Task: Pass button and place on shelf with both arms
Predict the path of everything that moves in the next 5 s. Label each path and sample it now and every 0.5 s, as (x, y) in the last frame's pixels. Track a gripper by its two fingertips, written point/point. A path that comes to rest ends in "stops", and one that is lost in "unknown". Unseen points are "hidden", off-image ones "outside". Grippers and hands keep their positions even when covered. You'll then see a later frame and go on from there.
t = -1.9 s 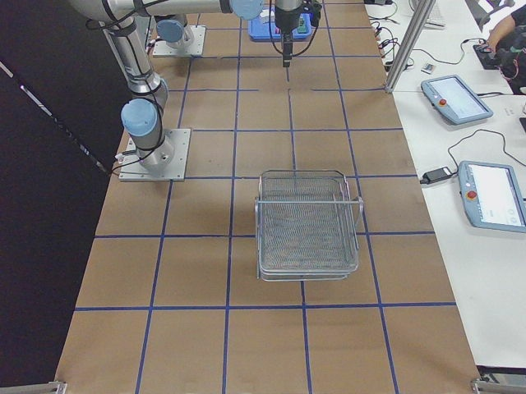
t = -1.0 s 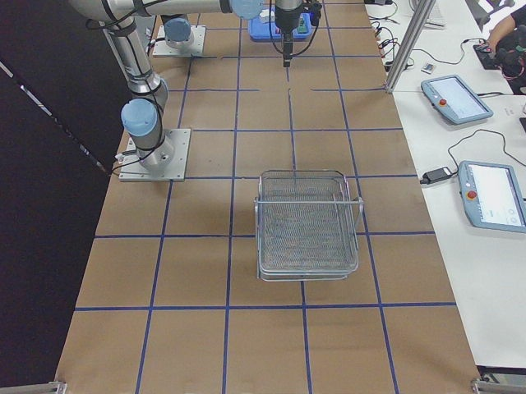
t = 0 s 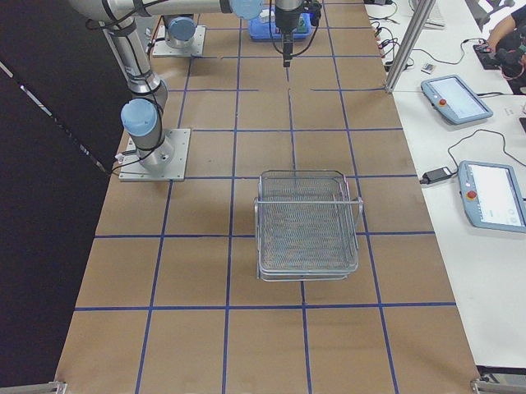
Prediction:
robot's left gripper: (280, 16)/(277, 24) (279, 22)/(278, 30) (278, 25)/(277, 32) (278, 25)/(277, 28) (276, 21)/(275, 23) (273, 32)/(274, 31) (265, 38)/(267, 32) (268, 24)/(270, 15) (268, 27)/(269, 18) stops
robot's right gripper: (285, 49)/(287, 66) (285, 49)/(287, 66) (285, 49)/(287, 66) (285, 49)/(287, 66) (285, 49)/(286, 66) (285, 49)/(286, 66) (286, 49)/(288, 66) (289, 39)/(290, 59) (296, 16)/(293, 40) (291, 10)/(287, 35) (284, 19)/(282, 41)

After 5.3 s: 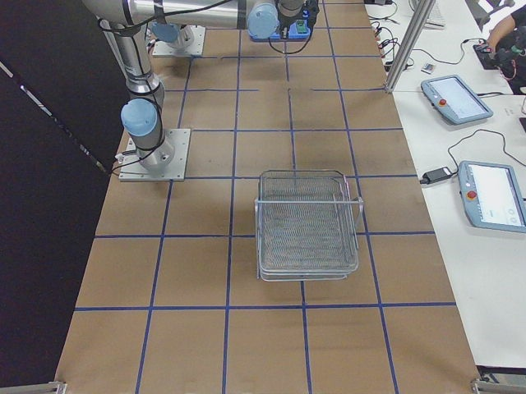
red-capped push button: hidden (279, 30) (279, 30) (280, 29) (282, 29) (284, 63) (287, 113) (293, 143) (299, 172) (302, 178) (305, 183)
robot's left gripper: (267, 29)/(268, 21) (267, 29)/(268, 21) (267, 28)/(269, 20) (267, 28)/(269, 15) (269, 31)/(273, 10) (284, 26)/(288, 15) (284, 1)/(288, 3) outside outside stops
robot's right gripper: (284, 21)/(282, 38) (282, 22)/(280, 35) (282, 23)/(281, 34) (284, 23)/(282, 35) (288, 25)/(287, 36) (297, 51)/(297, 62) (297, 115)/(301, 126) (311, 152)/(315, 164) (309, 164)/(314, 177) (306, 161)/(313, 179) (305, 153)/(313, 174)

